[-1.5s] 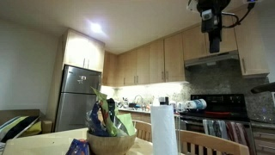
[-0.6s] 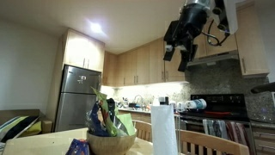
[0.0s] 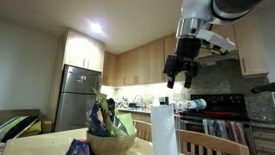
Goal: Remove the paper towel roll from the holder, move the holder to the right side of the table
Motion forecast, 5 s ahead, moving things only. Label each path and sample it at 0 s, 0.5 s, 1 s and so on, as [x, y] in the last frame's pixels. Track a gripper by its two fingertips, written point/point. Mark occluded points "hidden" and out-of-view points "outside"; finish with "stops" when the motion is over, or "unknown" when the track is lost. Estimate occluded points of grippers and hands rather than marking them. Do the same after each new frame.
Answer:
white paper towel roll: [164, 141] [164, 141] [164, 141] [163, 141] [162, 142] [161, 141] [162, 140] [162, 135] [158, 126] [159, 130] [160, 134]
metal wire paper towel holder: [168, 145] [168, 145] [168, 145] [168, 145] [168, 145] [168, 145] [167, 145] [165, 144] [161, 144] stops
gripper: [185, 87]/[170, 88] [183, 88]/[168, 88] [184, 97]/[169, 100] [181, 105]/[166, 110] [175, 110]/[160, 114] [171, 110]/[157, 115] [166, 114]/[160, 116] [161, 109]/[159, 110] [157, 97]/[156, 97] [160, 103]/[157, 103] [164, 106]/[155, 107]

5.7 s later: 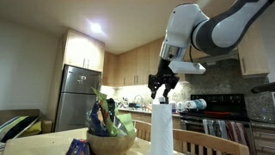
gripper: [163, 97]/[153, 98] [164, 95]/[154, 96] [164, 96]/[156, 97] [169, 97]/[163, 98] [172, 96]/[160, 97] [177, 96]/[162, 98] [180, 99]/[165, 101] [182, 102]/[167, 105] [182, 104]/[167, 107] [179, 107]/[169, 109] [170, 105]/[169, 105]

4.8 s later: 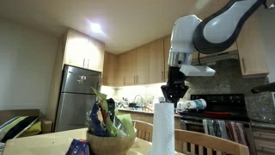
white paper towel roll: [163, 138] [162, 130] [158, 118] [156, 113] [155, 107] [152, 98] [148, 84] [149, 72] [151, 68] [150, 70] [145, 70]
metal wire paper towel holder: hidden hidden hidden hidden [154, 143] [150, 143] [144, 143] stops
gripper: [174, 107]/[170, 108] [166, 99]/[166, 99] [162, 83]/[162, 83] [162, 77]/[162, 77] [161, 71]/[161, 70] [160, 63]/[159, 63] [158, 51]/[158, 51] [160, 42]/[160, 41] [161, 37]/[161, 37] [161, 40]/[160, 40] [153, 33]/[153, 33]

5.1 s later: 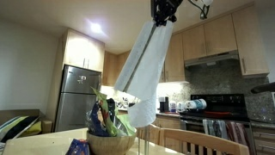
white paper towel roll: [145, 70] [140, 80] [139, 91] [139, 100] [139, 110] [140, 120] [133, 116] [128, 117] [129, 128] [131, 139] [128, 141]
gripper: [151, 31]/[151, 31] [145, 31]/[145, 31] [145, 47]/[144, 46] [145, 50]/[145, 50] [141, 64]/[141, 64] [137, 77]/[136, 77] [129, 80]/[129, 80] [125, 82]/[125, 83] [125, 85]/[125, 85] [124, 102]/[124, 102] [122, 103]/[122, 103]

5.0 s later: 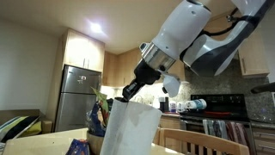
white paper towel roll: [128, 141] [128, 146] [129, 151] [129, 152] [129, 153] [131, 153] [134, 153] hidden hidden hidden hidden
gripper: [122, 103]/[122, 103] [122, 108]/[122, 108] [123, 118]/[123, 118] [128, 123]/[125, 127] [134, 122]/[128, 137] [138, 116]/[133, 136] [140, 114]/[137, 133] [140, 130]/[141, 147] [142, 119]/[143, 129] [152, 92]/[150, 97] [158, 88]/[152, 94]

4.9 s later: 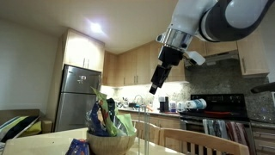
metal wire paper towel holder: [143, 143] [143, 143] [143, 143] [143, 143] [143, 143] [143, 143] [142, 142] [142, 142] [141, 135] [141, 123] [151, 118]
gripper: [158, 87]/[152, 93] [156, 96]/[148, 103] [153, 96]/[145, 103] [149, 100]/[139, 107] [147, 103]/[136, 110] [143, 108]/[133, 116] [139, 111]/[132, 115] [134, 112]/[133, 113] [131, 110]/[130, 111] [135, 94]/[134, 94] [147, 90]/[146, 91]

